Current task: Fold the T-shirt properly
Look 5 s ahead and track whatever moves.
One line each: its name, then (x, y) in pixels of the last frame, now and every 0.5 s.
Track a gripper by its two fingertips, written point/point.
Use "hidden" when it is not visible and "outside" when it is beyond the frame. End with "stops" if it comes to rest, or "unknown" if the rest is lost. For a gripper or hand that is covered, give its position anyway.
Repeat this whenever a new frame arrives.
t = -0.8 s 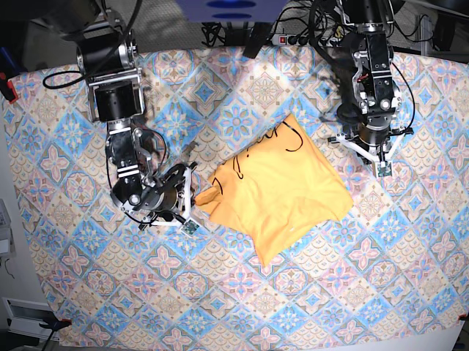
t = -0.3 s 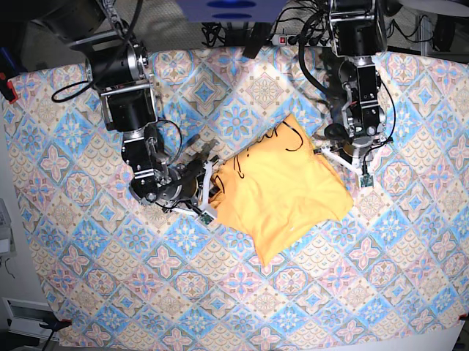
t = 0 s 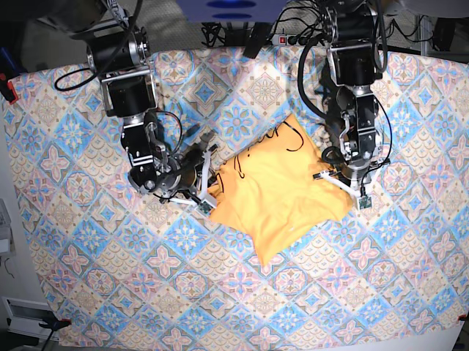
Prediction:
yellow T-shirt: (277, 187) (234, 189) (229, 187) (223, 186) (213, 188) (185, 205) (157, 221) (146, 227) stops
robot's left gripper: (340, 181)/(340, 181) (288, 209)/(288, 209) (291, 206)/(291, 206) (357, 174)/(357, 174) (360, 154)/(360, 154) (359, 155)/(359, 155) (357, 155)/(356, 155) (357, 153)/(356, 153) (351, 138)/(351, 138) (354, 118)/(353, 118) (354, 101)/(353, 101)
robot's right gripper: (208, 171)/(205, 173) (191, 158)/(188, 161) (187, 163)/(184, 166) (253, 157)/(250, 160) (272, 150)/(270, 153) (240, 158)/(238, 159) (174, 184)/(171, 185) (171, 200)/(168, 201) (159, 166)/(157, 168) (167, 166)/(164, 168) (178, 186)/(175, 188)

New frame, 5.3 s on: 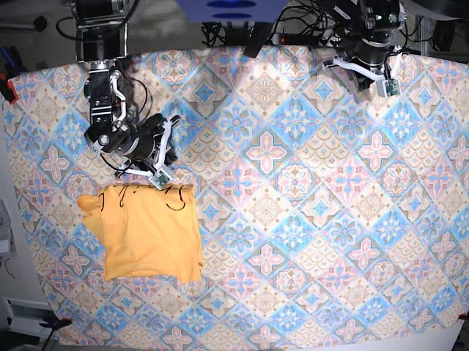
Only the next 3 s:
robot's left gripper: (354, 82)/(353, 82) (350, 44)/(350, 44) (336, 16)/(336, 16) (317, 13)/(317, 13) (308, 4)/(308, 4) outside (311, 1)/(311, 1)
robot's right gripper: (166, 153)/(163, 155) (122, 94)/(119, 96) (106, 25)/(103, 26) outside outside (174, 7)/(172, 7) (204, 13)/(202, 13)

